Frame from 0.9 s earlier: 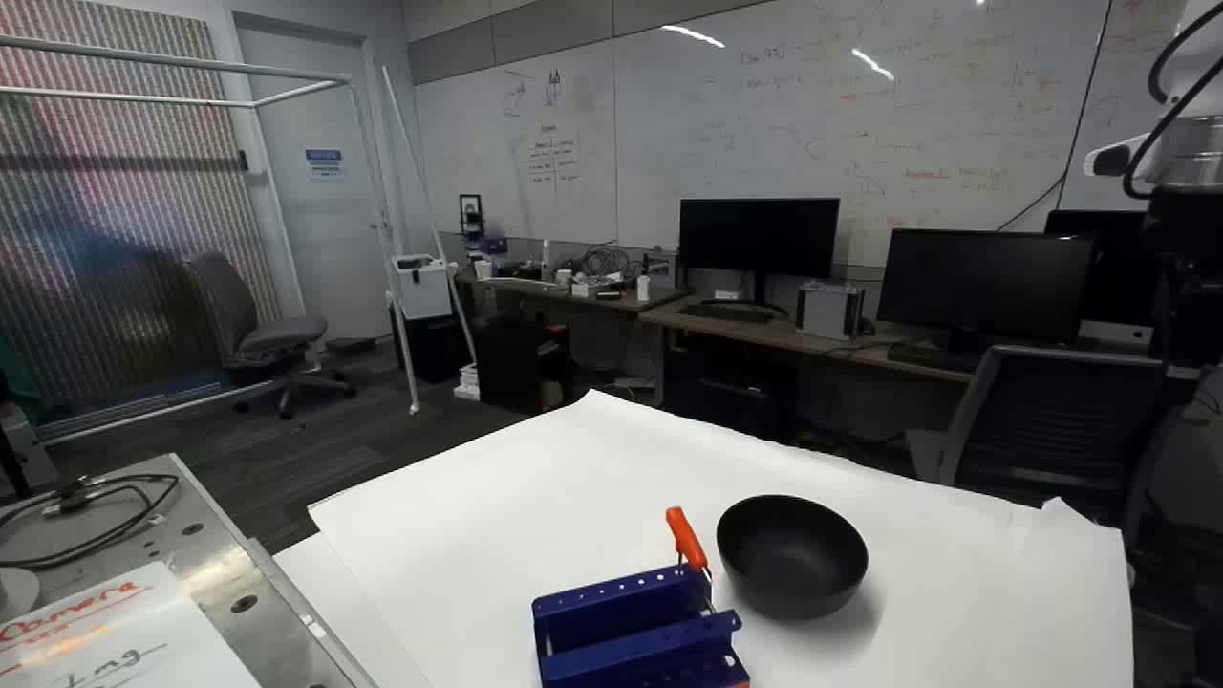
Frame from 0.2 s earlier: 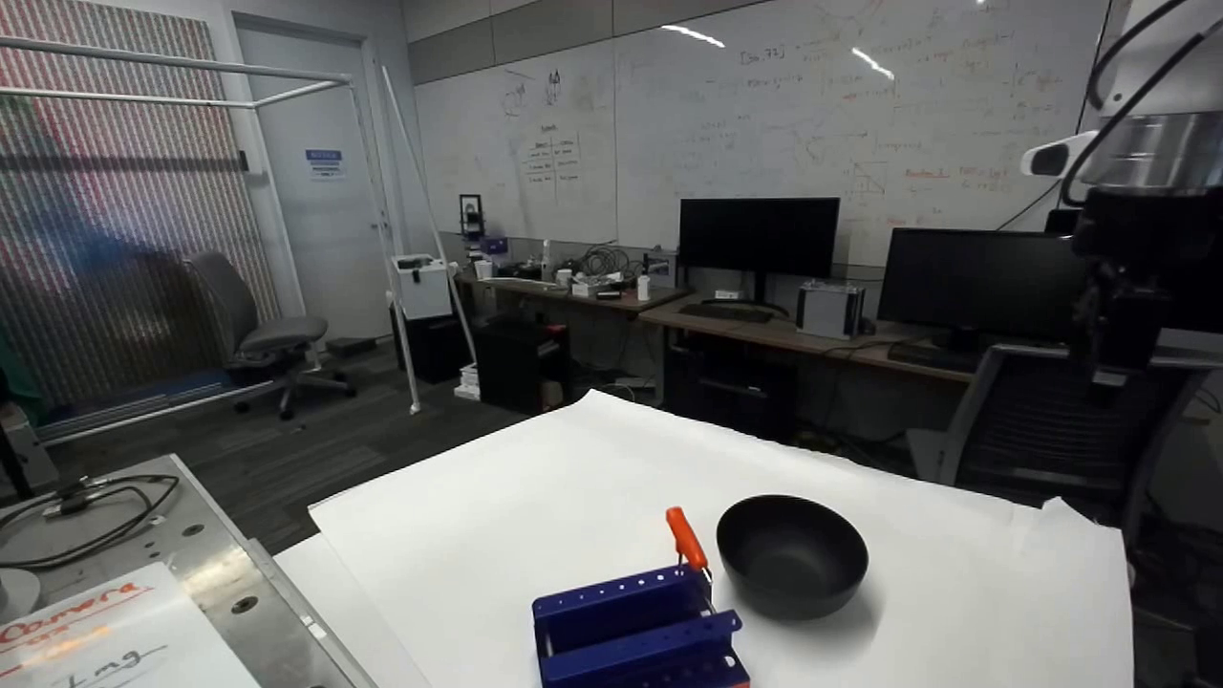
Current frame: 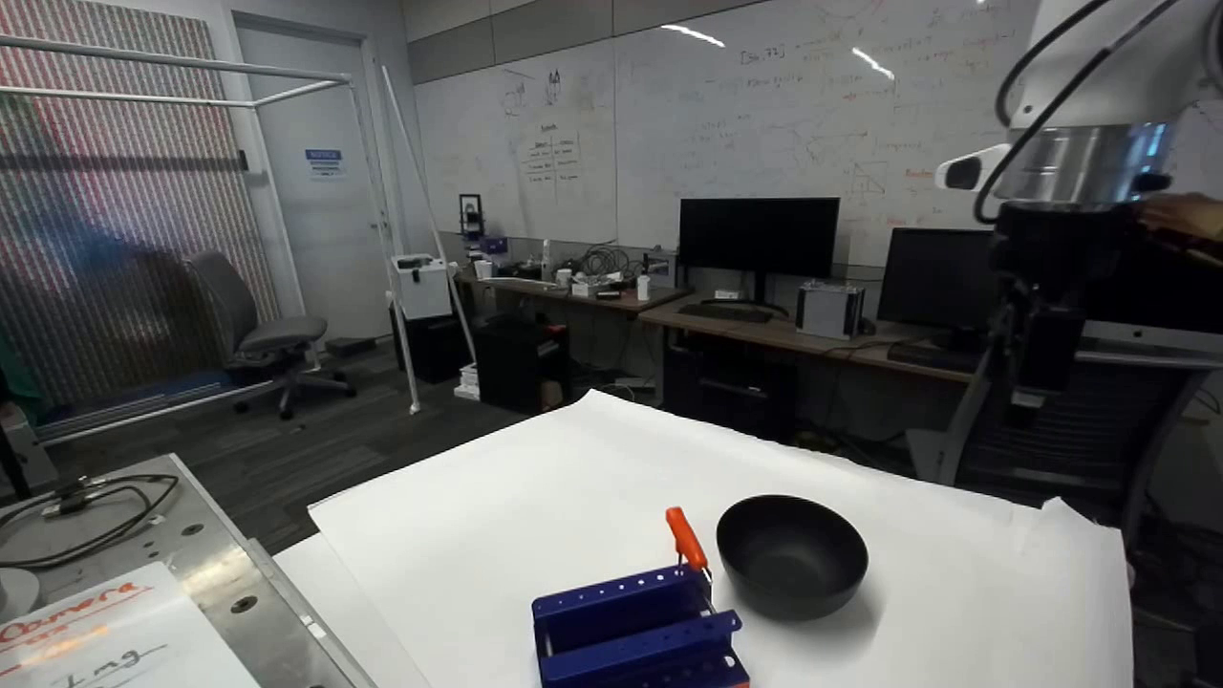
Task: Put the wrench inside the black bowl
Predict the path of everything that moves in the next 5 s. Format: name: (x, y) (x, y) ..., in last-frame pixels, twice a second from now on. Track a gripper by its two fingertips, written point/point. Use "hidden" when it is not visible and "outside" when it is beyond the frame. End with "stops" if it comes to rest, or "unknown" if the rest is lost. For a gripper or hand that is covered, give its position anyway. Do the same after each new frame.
orange T-handle wrench: (688, 545) (688, 545) (688, 545) (688, 545) (690, 547) (711, 468) (732, 390) (809, 459) (821, 576) (809, 600) (804, 601)
gripper: (997, 382)/(1013, 427) (833, 438)/(813, 486) (743, 494)/(688, 534) (713, 526)/(658, 556) (689, 545)/(671, 555) (674, 500)/(659, 508) (726, 386)/(710, 394) (806, 451)/(793, 463) (800, 506)/(778, 532) (783, 475)/(737, 527) (819, 395)/(785, 428)

